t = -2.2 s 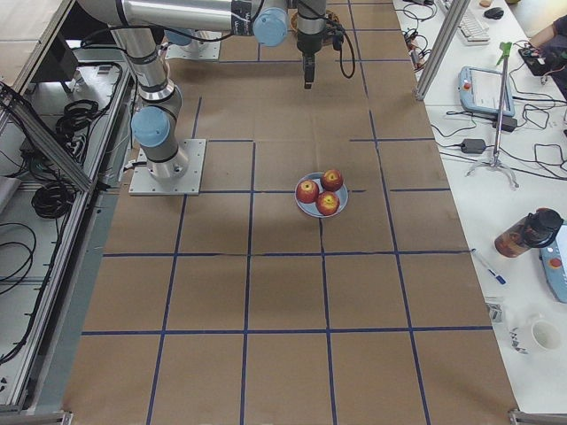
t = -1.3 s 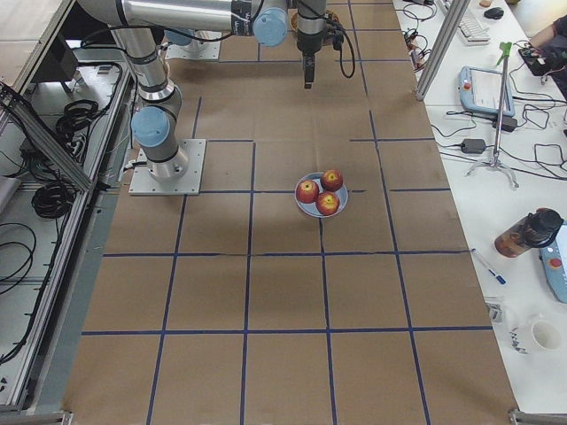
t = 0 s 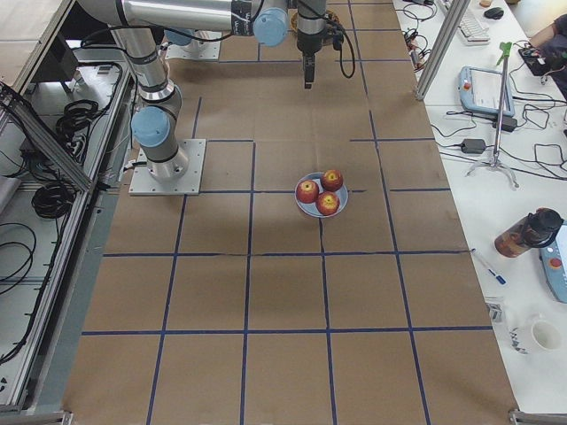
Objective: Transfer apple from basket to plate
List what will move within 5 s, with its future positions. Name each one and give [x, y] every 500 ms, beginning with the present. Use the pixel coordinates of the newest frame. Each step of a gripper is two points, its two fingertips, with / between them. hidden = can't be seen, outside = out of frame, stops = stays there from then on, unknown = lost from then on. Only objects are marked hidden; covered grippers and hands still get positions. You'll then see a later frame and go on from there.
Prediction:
robot's left gripper: outside/[290, 5] outside/[290, 6] outside/[289, 6] outside/[287, 9] outside/[297, 7] [317, 4]/[311, 15] [326, 15]/[320, 25] [322, 24]/[317, 33] [319, 28]/[315, 34] [323, 23]/[321, 29] [323, 49]/[323, 57]

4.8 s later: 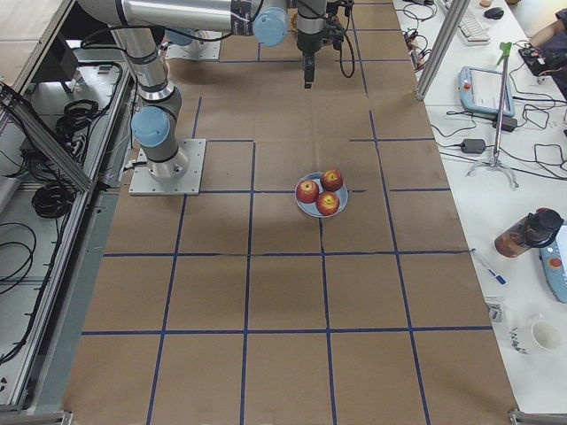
red-yellow apple: hidden [320, 81] [320, 85] [320, 90] [320, 90] [320, 90] [320, 90] [320, 90] [320, 90] [320, 90] [321, 95]
robot's left gripper: [325, 34]/[324, 42] [322, 68]/[322, 77] [319, 86]/[318, 95] [319, 88]/[319, 98] [323, 65]/[322, 78] [317, 11]/[316, 24] outside outside outside stops
robot's right gripper: [307, 70]/[307, 88] [307, 70]/[307, 88] [306, 70]/[307, 88] [307, 71]/[308, 89] [309, 69]/[309, 87] [310, 66]/[311, 84] [315, 61]/[316, 78] [321, 68]/[321, 83] [322, 77]/[323, 92] [320, 85]/[321, 100] [319, 89]/[319, 99]

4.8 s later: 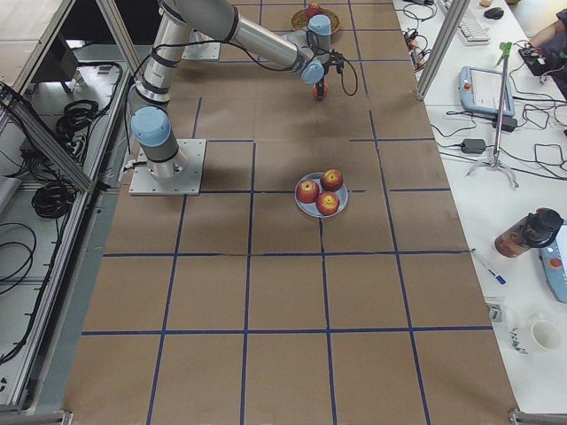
red-yellow apple: [320, 90] [322, 100] [324, 110] [327, 120] [325, 144] [323, 168] [323, 177] stops
robot's right gripper: [319, 87]/[319, 101] [321, 87]/[321, 95] [327, 85]/[326, 94] [325, 116]/[327, 126] [321, 152]/[324, 165] [319, 173]/[323, 186] [321, 179]/[325, 191] [320, 176]/[326, 193] [322, 160]/[330, 180] [312, 116]/[317, 136] [304, 78]/[306, 97]

